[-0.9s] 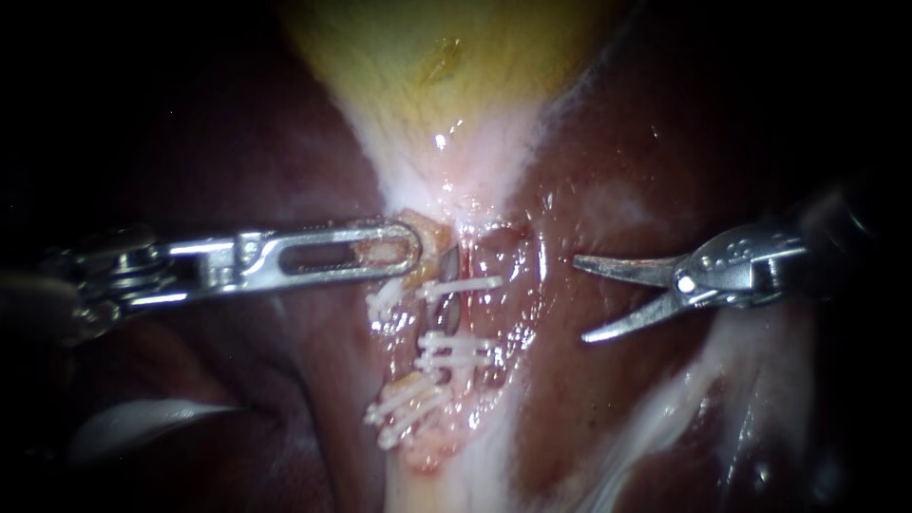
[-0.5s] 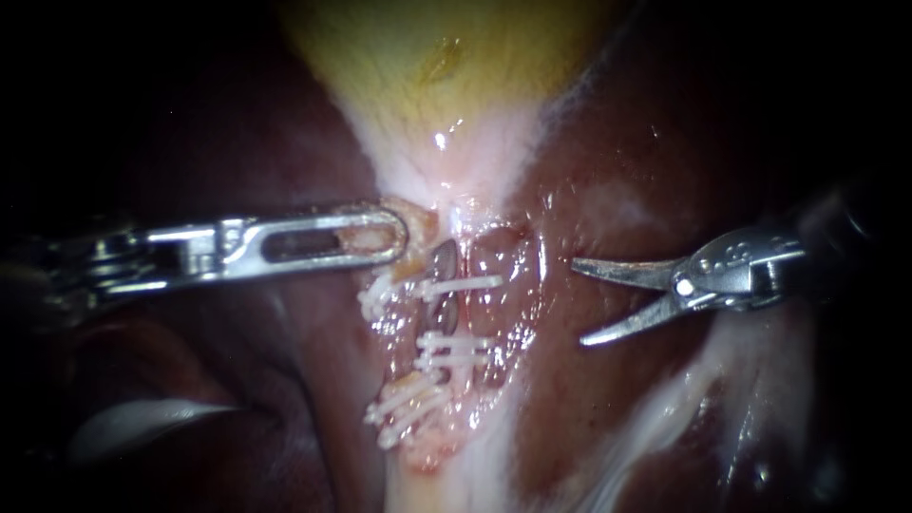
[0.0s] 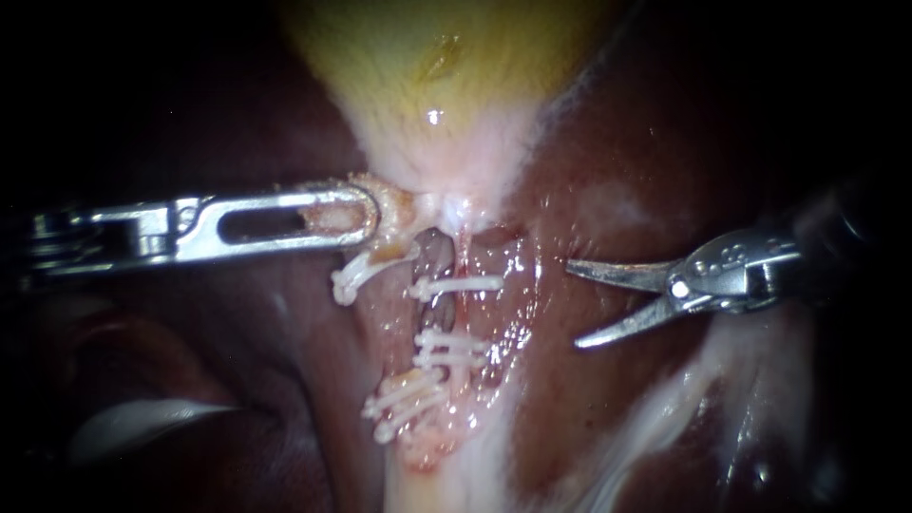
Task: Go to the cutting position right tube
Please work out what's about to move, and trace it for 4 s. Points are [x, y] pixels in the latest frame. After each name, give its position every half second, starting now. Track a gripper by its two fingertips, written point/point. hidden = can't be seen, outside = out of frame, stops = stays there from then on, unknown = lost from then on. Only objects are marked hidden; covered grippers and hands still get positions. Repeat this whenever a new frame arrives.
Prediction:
thin pink tube with white clips: [462, 311] [462, 311] [462, 311] [462, 311] [461, 311] [457, 312] [450, 313] [442, 313] [437, 313]
right gripper (scissors): [566, 266]/[576, 345] [542, 255]/[534, 328] [514, 281]/[503, 338] [483, 297]/[465, 340] [459, 304]/[436, 339] [436, 310]/[419, 345] [414, 317]/[413, 360] [392, 323]/[407, 374] [379, 326]/[403, 383]

